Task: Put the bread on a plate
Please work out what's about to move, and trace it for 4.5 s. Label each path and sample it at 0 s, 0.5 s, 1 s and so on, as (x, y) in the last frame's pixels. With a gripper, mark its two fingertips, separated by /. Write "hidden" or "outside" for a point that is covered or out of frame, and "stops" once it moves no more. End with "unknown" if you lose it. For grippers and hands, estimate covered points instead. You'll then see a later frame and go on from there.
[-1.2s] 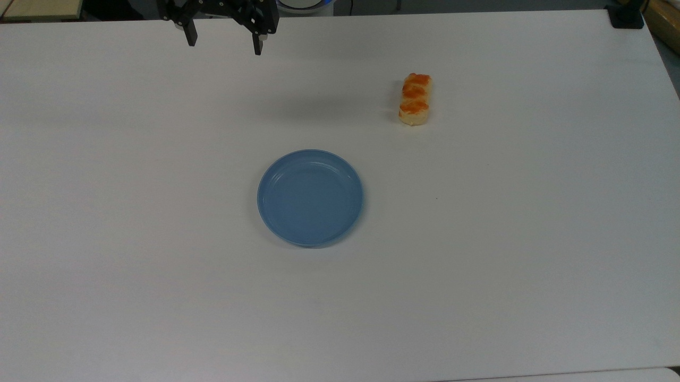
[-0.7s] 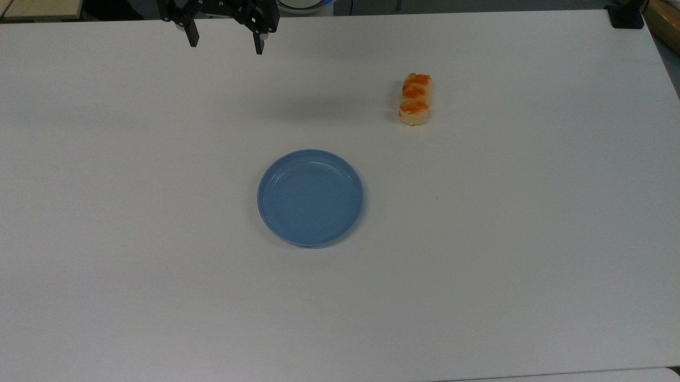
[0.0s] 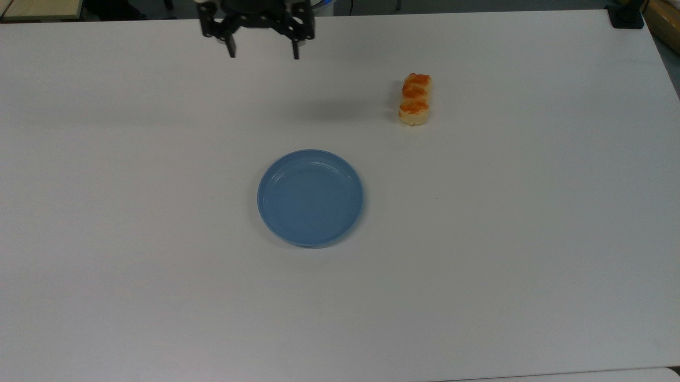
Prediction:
golden bread roll: (415, 100) (415, 100) (415, 100) (415, 100) (412, 104) (371, 135) (327, 171) (324, 194) (325, 201) (325, 201)
gripper: (236, 54)/(293, 55) (341, 52)/(389, 43) (391, 82)/(433, 77) (396, 108)/(431, 107) (403, 113)/(417, 114) (361, 134)/(370, 136) (318, 179)/(333, 182) (305, 192)/(345, 203) (293, 156)/(343, 169) (260, 72)/(316, 81)

